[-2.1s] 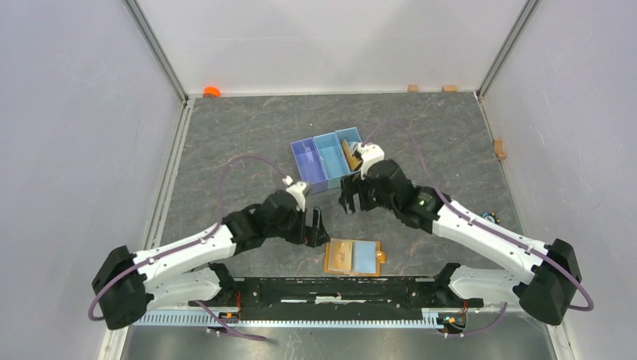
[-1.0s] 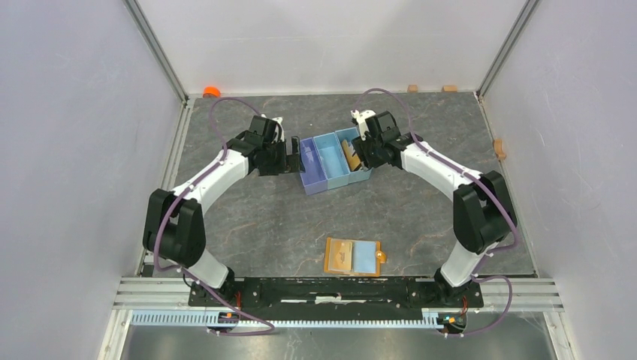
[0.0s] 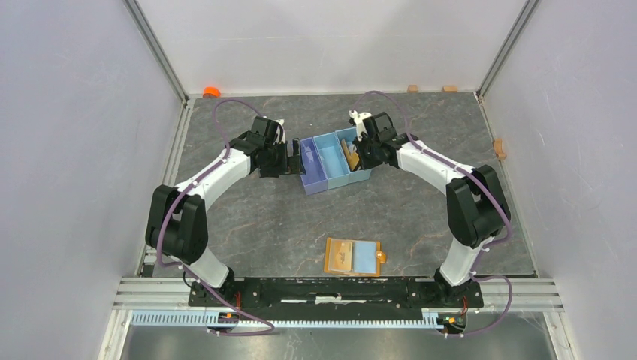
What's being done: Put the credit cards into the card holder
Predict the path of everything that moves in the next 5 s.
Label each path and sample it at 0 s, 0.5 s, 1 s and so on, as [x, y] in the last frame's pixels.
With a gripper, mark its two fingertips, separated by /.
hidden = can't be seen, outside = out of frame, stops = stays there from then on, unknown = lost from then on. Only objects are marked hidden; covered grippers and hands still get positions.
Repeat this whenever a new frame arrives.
gold card with black stripe: [350, 154] [350, 160] [349, 165] [344, 180] [329, 237] [325, 241] [324, 203] [322, 169] [320, 160] [320, 154] [321, 154]
robot's left gripper: [281, 175]/[304, 172] [281, 175]/[304, 173] [282, 165]/[305, 166] [310, 184]/[327, 198] [316, 233]/[321, 248] [323, 246]/[323, 246] [320, 227]/[320, 227] [319, 169]/[319, 169] [317, 160]/[317, 160] [314, 154]/[314, 154] [313, 153]/[313, 153]
robot's right gripper: [363, 163]/[363, 163] [365, 156]/[365, 156] [368, 146]/[368, 146] [353, 190]/[353, 190] [342, 233]/[342, 233] [340, 240]/[340, 240] [336, 234]/[345, 215] [332, 177]/[347, 166] [327, 154]/[327, 154] [328, 150]/[328, 150] [330, 149]/[330, 149]

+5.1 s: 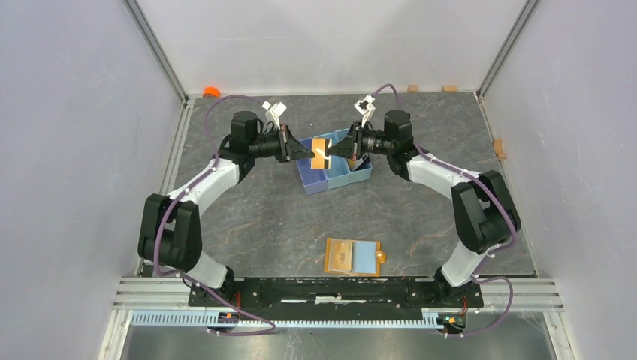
gold card with black stripe: [321, 154] [336, 148] [352, 143] [356, 146] [350, 152] [344, 163] [340, 163] [338, 154] [340, 145] [353, 143] [365, 147]
silver card with black stripe: hidden hidden hidden hidden hidden hidden hidden hidden [314, 145] [306, 144] [305, 155]
robot's left gripper: [313, 154]/[313, 154] [303, 156]/[303, 156] [302, 157]/[302, 157] [320, 163]/[323, 163] [316, 158]/[325, 160] [326, 162]/[330, 166] [330, 167]/[330, 167] [319, 157]/[319, 157] [313, 152]/[313, 152] [296, 142]/[296, 142] [303, 161]/[303, 161]
robot's right gripper: [331, 149]/[331, 149] [354, 141]/[354, 141] [361, 141]/[361, 141] [366, 148]/[366, 148] [359, 145]/[359, 145] [352, 160]/[352, 160] [347, 159]/[347, 159] [336, 146]/[336, 146] [347, 141]/[347, 141] [359, 140]/[359, 140] [370, 139]/[370, 139]

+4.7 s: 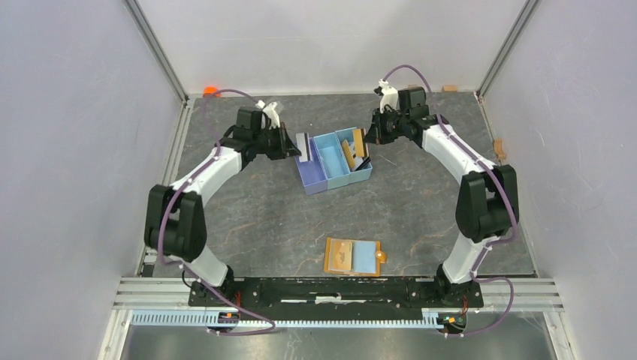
gold card with black stripe: [360, 143] [369, 150] [372, 180] [367, 202] [356, 219] [347, 232] [343, 241] [341, 250] [341, 254] stops
silver card with black stripe: [304, 147] [307, 162] [308, 170] stops
robot's left gripper: [301, 153]/[301, 153] [305, 167]/[305, 167] [299, 168]/[309, 166] [314, 173]/[329, 181] [340, 224]/[343, 235] [346, 229]/[346, 229] [333, 245]/[333, 245] [336, 250]/[336, 250] [341, 250]/[341, 250] stops
robot's right gripper: [366, 139]/[366, 139] [375, 148]/[375, 148] [379, 181]/[379, 181] [373, 209]/[373, 209] [364, 217]/[364, 217] [356, 230]/[357, 222] [373, 237]/[388, 233] [374, 247]/[386, 246] [374, 254]/[379, 254] stops

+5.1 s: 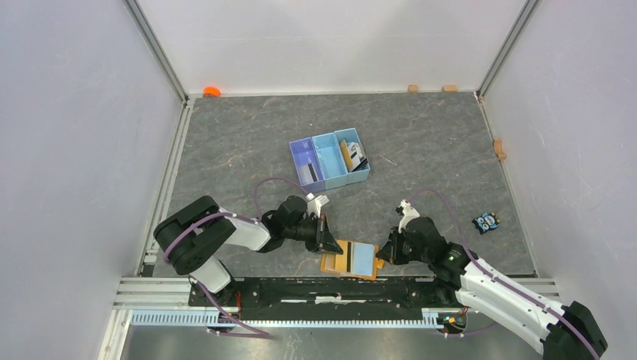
gold card with black stripe: [343, 257] [344, 258] [345, 259] [346, 260] [348, 259] [350, 258] [353, 258] [356, 257] [357, 257] [360, 257] [363, 258]
robot's left gripper: [343, 252]/[343, 252] [342, 254]/[342, 254] [344, 255]/[344, 255] [345, 255]/[345, 255] [347, 253]/[347, 253] [347, 252]/[347, 252] [351, 252]/[351, 252] [340, 246]/[346, 247] [346, 258]/[352, 260] [358, 259]/[364, 261] [357, 252]/[369, 256]

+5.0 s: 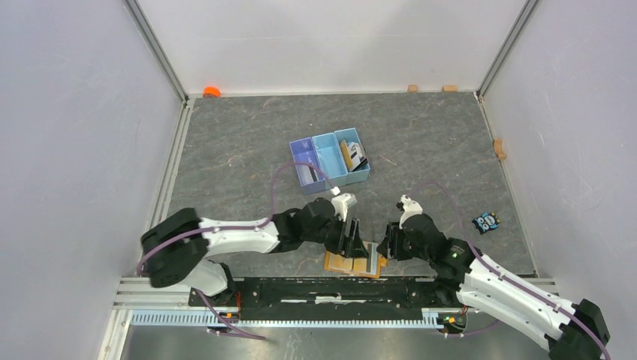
robot's left gripper: [355, 249]/[368, 255] [320, 247]/[335, 252] [320, 251]/[331, 254] [323, 253]/[330, 255] [325, 255]/[326, 255] [326, 255]/[326, 255] [326, 255]/[326, 255] [326, 255]/[326, 255] [327, 256]/[327, 256] [327, 255]/[327, 255] [316, 245]/[323, 247]
robot's right gripper: [378, 249]/[387, 247] [371, 250]/[376, 249] [372, 257]/[375, 257] [369, 256]/[372, 256] [367, 253]/[369, 253] [366, 253]/[368, 253] [364, 249]/[365, 249] [362, 251]/[365, 250] [359, 249]/[362, 249] [362, 250]/[368, 250] [366, 252]/[367, 252]

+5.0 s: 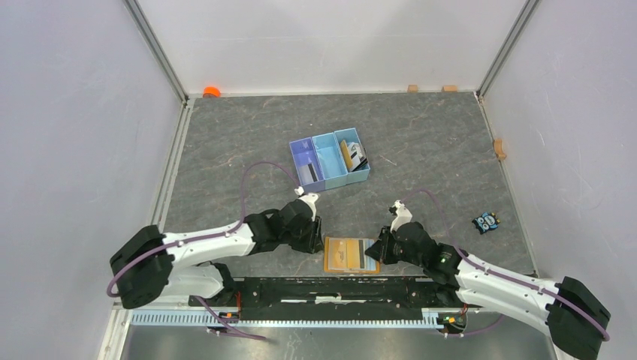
robot's left gripper: [316, 244]/[323, 246] [338, 245]/[344, 246] [346, 252]/[347, 253] [349, 255]/[349, 255] [354, 256]/[354, 256] [355, 254]/[357, 255] [333, 248]/[340, 249] [338, 250]/[342, 251] [338, 250]/[342, 251] [317, 250]/[329, 253] [301, 208]/[322, 212]
robot's right gripper: [366, 252]/[367, 252] [368, 251]/[368, 251] [369, 252]/[369, 252] [369, 251]/[369, 251] [369, 251]/[369, 251] [372, 250]/[372, 250] [371, 247]/[371, 247] [364, 245]/[365, 245] [351, 250]/[358, 248] [339, 242]/[359, 235] [357, 210]/[384, 201]

